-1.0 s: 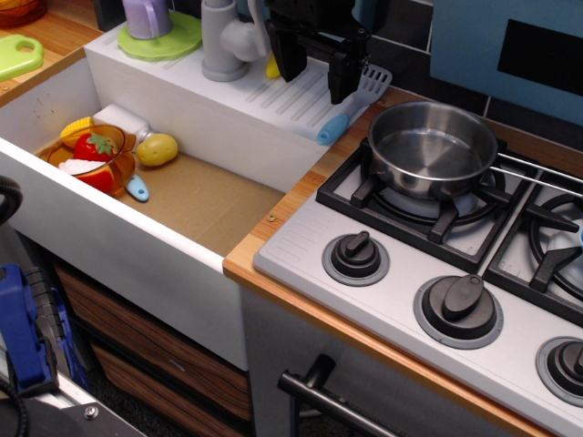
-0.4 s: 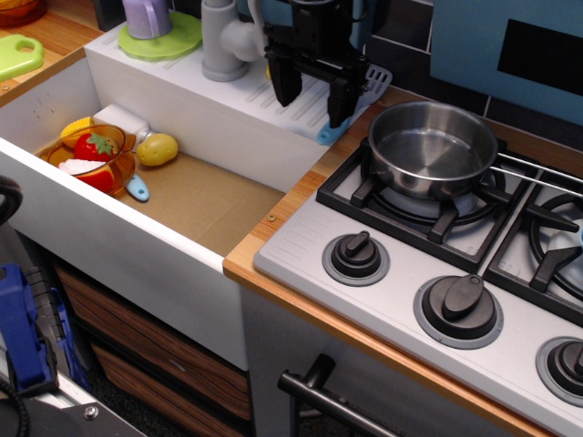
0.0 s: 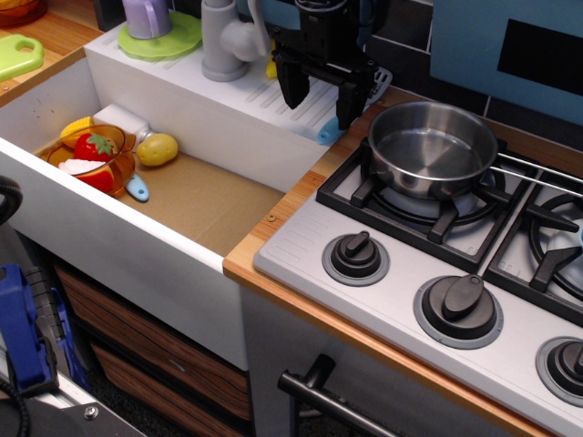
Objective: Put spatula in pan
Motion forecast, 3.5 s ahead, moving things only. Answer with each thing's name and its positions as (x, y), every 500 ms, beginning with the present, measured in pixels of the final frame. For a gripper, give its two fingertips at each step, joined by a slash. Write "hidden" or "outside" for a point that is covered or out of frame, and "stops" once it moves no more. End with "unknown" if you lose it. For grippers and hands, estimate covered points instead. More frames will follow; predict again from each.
grey spatula with blue handle: (356, 104) (356, 102) (352, 103) (339, 100) (320, 87) (372, 76) (424, 64) (475, 86)
black gripper: (294, 107)/(344, 128) (294, 121)/(344, 141) (293, 133)/(325, 144) (286, 133)/(313, 142) (271, 123)/(297, 130) (318, 110)/(350, 119) (366, 96)/(403, 108) (415, 124)/(451, 136)

